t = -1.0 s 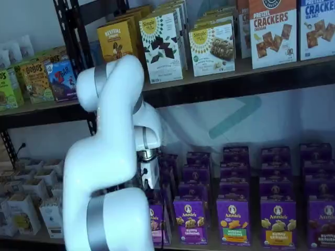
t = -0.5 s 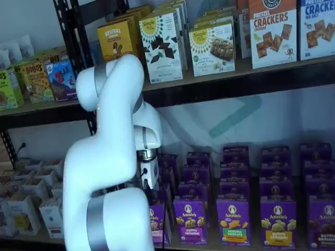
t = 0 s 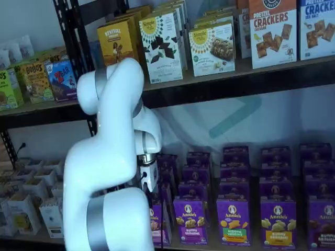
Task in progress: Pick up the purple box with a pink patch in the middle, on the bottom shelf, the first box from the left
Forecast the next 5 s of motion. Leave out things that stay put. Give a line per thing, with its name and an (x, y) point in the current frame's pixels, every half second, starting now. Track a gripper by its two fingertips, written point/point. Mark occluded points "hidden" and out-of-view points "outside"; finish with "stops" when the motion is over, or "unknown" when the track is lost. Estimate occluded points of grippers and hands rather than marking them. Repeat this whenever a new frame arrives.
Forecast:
gripper: (150, 205)/(156, 191) (152, 207)/(157, 192) (153, 210)/(159, 196) (154, 212)/(160, 198) (154, 214)/(160, 200) (155, 215)/(160, 201) (156, 214)/(160, 204) (156, 215)/(160, 204) (156, 215)/(160, 205) stops

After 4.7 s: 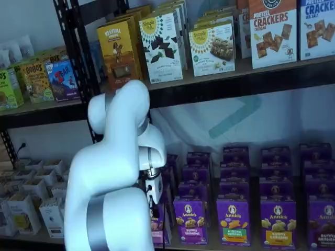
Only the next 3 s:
purple box with pink patch: (152, 222) (153, 222) (154, 223) (153, 223) (151, 221) (150, 217) (150, 214)
gripper: (157, 214)/(159, 207) (157, 213)/(160, 207) (157, 212)/(160, 206) (155, 213)/(158, 206) (153, 210)/(156, 203) (151, 205)/(154, 198) (151, 201)/(154, 194)

